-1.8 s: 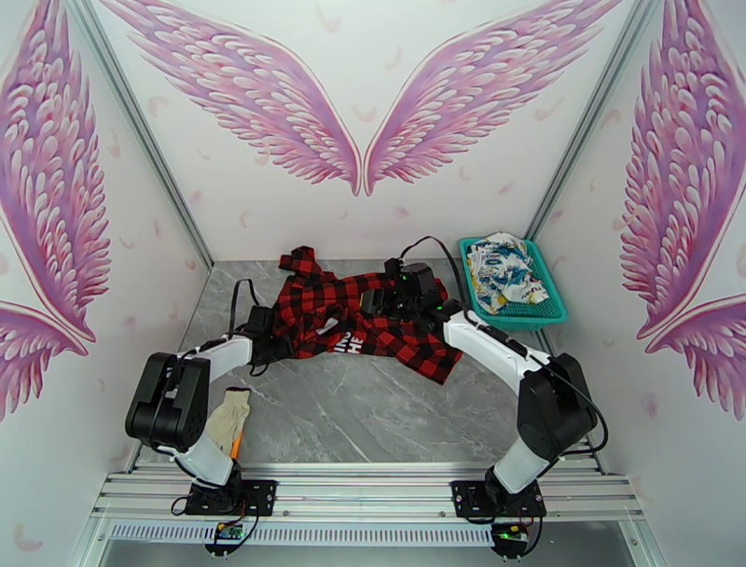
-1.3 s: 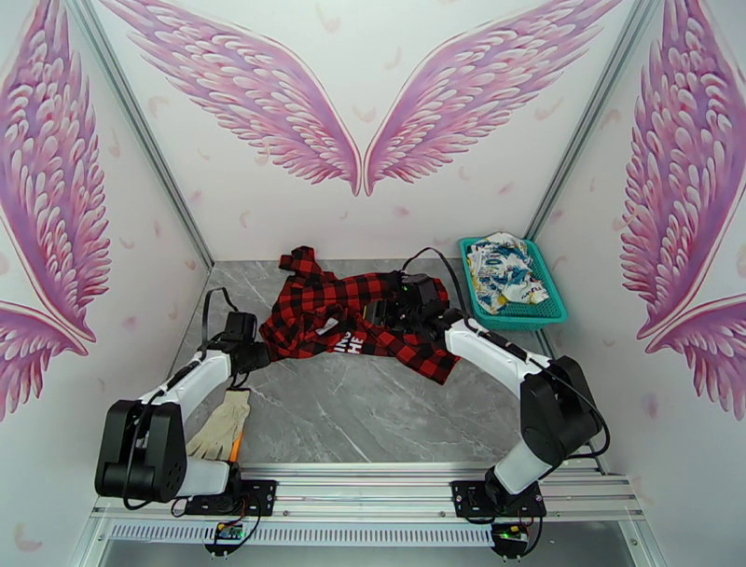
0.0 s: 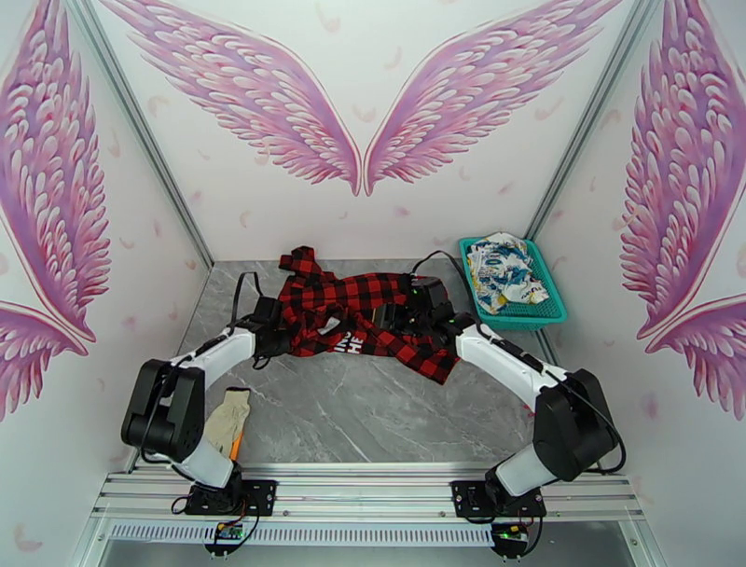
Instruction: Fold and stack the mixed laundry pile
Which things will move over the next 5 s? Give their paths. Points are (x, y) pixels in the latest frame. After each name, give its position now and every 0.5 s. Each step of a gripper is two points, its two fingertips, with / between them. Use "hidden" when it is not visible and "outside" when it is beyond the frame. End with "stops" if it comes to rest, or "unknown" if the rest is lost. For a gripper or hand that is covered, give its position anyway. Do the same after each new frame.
red and black plaid shirt: (359, 317) (357, 317) (355, 320) (354, 328) (355, 331) (355, 331) (356, 333) (356, 338) stops
left gripper: (290, 346)/(289, 340) (276, 361)/(274, 355) (308, 384)/(304, 372) (314, 370)/(313, 353) (304, 345)/(303, 329) (307, 332)/(304, 320) (298, 346)/(295, 338) (291, 379)/(289, 372) (291, 336)/(288, 326) (297, 311)/(295, 302) (307, 291)/(304, 285)
right gripper: (373, 323)/(377, 308) (394, 335)/(397, 319) (408, 346)/(412, 330) (414, 357)/(419, 340) (425, 365)/(429, 350) (438, 372)/(442, 361) (451, 369)/(453, 361) (464, 373)/(466, 367) (452, 355)/(456, 342) (424, 325)/(426, 312) (406, 295)/(407, 287)

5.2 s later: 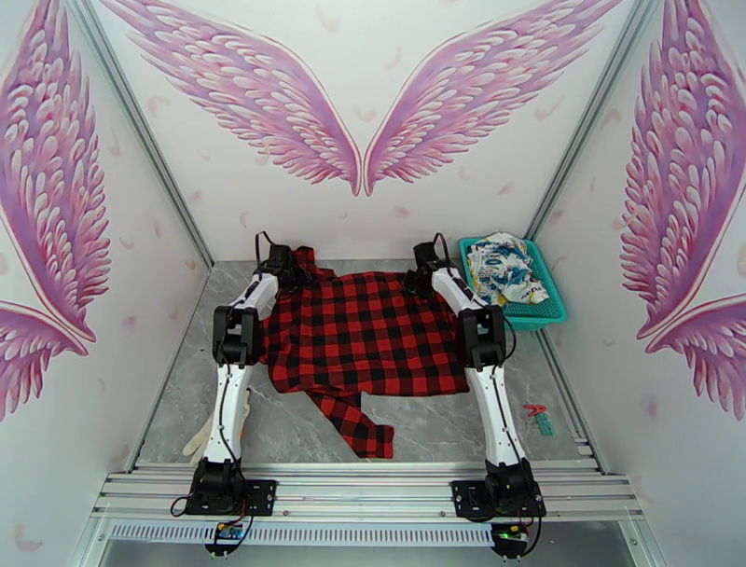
left gripper: (310, 281)/(308, 277) (314, 275)/(311, 267) (307, 327)/(302, 316) (300, 378)/(294, 364) (307, 378)/(300, 363) (302, 384)/(295, 369) (298, 381)/(295, 375) (298, 367)/(296, 360) (291, 355)/(289, 349) (298, 372)/(296, 362) (305, 389)/(303, 375)
right gripper: (404, 286)/(406, 280) (404, 287)/(409, 277) (429, 326)/(434, 314) (453, 364)/(458, 351) (453, 369)/(459, 355) (451, 372)/(457, 358) (450, 372)/(456, 360) (456, 372)/(458, 366) (464, 354)/(466, 348) (461, 347)/(463, 341) (458, 341)/(460, 335)

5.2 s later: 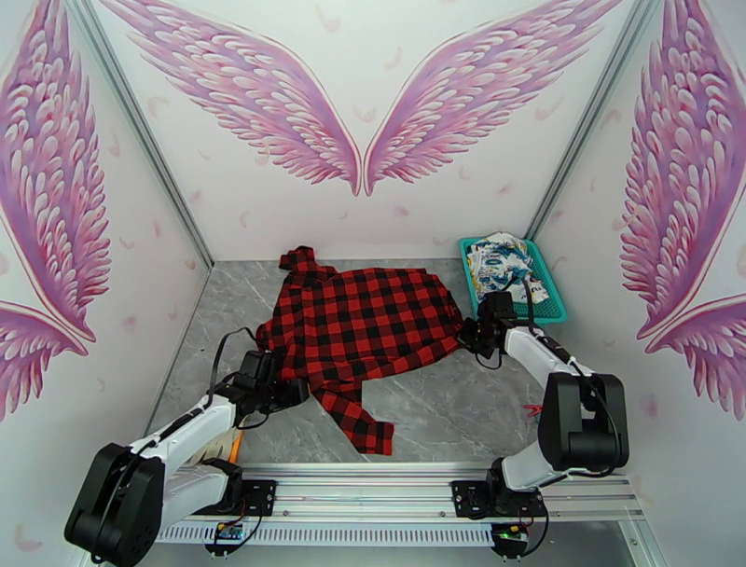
left gripper: (308, 395)/(305, 380) (302, 373)/(300, 361) (296, 350)/(294, 341) (293, 342)/(290, 335) (292, 347)/(289, 340) (294, 356)/(292, 349) (299, 327)/(296, 317) (297, 336)/(293, 322) (296, 360)/(293, 347) (297, 354)/(294, 341) (296, 348)/(294, 334)
right gripper: (457, 338)/(459, 332) (451, 327)/(453, 321) (444, 315)/(447, 309) (444, 318)/(446, 312) (448, 334)/(450, 328) (452, 350)/(454, 344) (438, 318)/(442, 308) (416, 352)/(418, 338) (379, 424)/(375, 410) (362, 404)/(359, 397) (392, 278)/(392, 269)

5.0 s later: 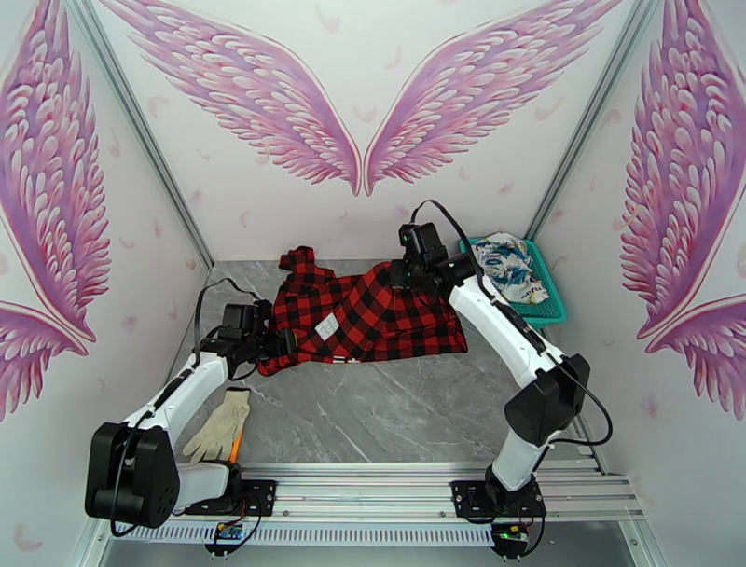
left gripper: (296, 348)/(294, 334) (306, 350)/(302, 336) (301, 332)/(298, 318) (296, 327)/(293, 313) (293, 325)/(289, 311) (293, 324)/(289, 310) (295, 324)/(291, 310) (315, 317)/(314, 303) (324, 338)/(325, 325) (327, 331)/(328, 318) (329, 315)/(330, 302)
right gripper: (392, 278)/(392, 269) (409, 257)/(409, 250) (406, 249)/(405, 242) (416, 265)/(414, 259) (428, 287)/(426, 281) (434, 307)/(433, 299) (441, 327)/(442, 315) (432, 322)/(434, 307) (431, 326)/(433, 313) (430, 322)/(432, 309) (428, 315)/(430, 301)

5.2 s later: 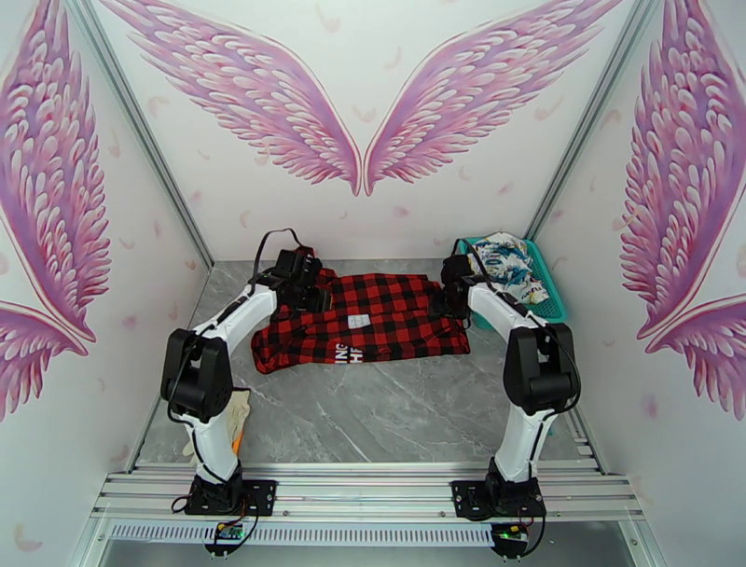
red and black plaid shirt: (358, 318) (358, 318) (357, 335) (356, 338) (356, 342) (356, 346) (356, 352) (356, 358) (357, 355) stops
left gripper: (330, 308)/(331, 295) (331, 322)/(332, 310) (323, 363)/(324, 350) (325, 350)/(326, 338) (327, 338)/(327, 326) (326, 329)/(326, 318) (324, 323)/(324, 312) (322, 316)/(321, 307) (318, 310)/(316, 299) (309, 301)/(308, 288) (296, 302)/(295, 289)
right gripper: (428, 313)/(429, 298) (423, 317)/(425, 303) (429, 348)/(432, 334) (426, 337)/(429, 324) (423, 326)/(426, 314) (422, 319)/(424, 309) (421, 315)/(423, 306) (421, 310)/(422, 303) (418, 300)/(421, 290) (415, 288)/(420, 274) (422, 288)/(425, 275)

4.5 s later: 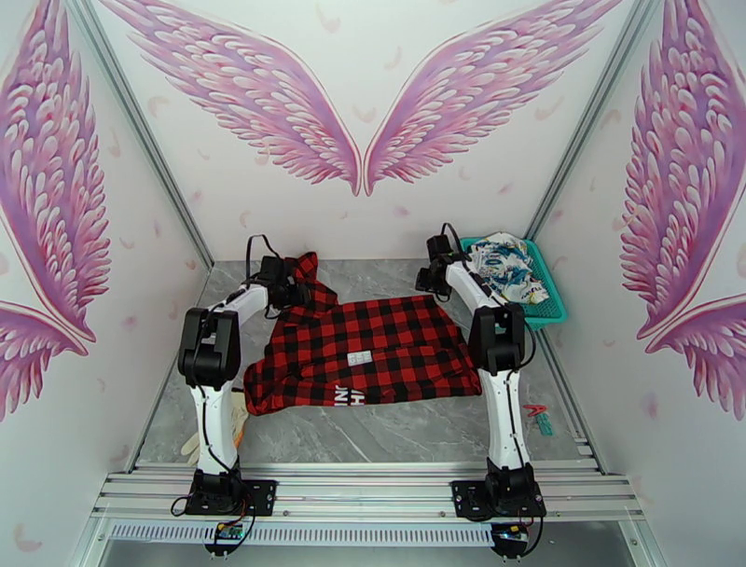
left gripper: (309, 301)/(308, 288) (296, 302)/(295, 289) (296, 304)/(295, 293) (302, 303)/(301, 294) (297, 302)/(296, 294) (293, 300)/(292, 293) (289, 303)/(287, 297) (285, 313)/(283, 306) (281, 323)/(279, 316) (285, 345)/(282, 336) (296, 313)/(293, 302)
right gripper: (415, 288)/(420, 274) (422, 288)/(425, 275) (423, 293)/(427, 280) (424, 294)/(428, 282) (423, 293)/(426, 284) (422, 291)/(424, 285) (424, 294)/(426, 289) (432, 302)/(434, 297) (441, 310)/(442, 305) (443, 330)/(445, 323) (432, 331)/(435, 319)

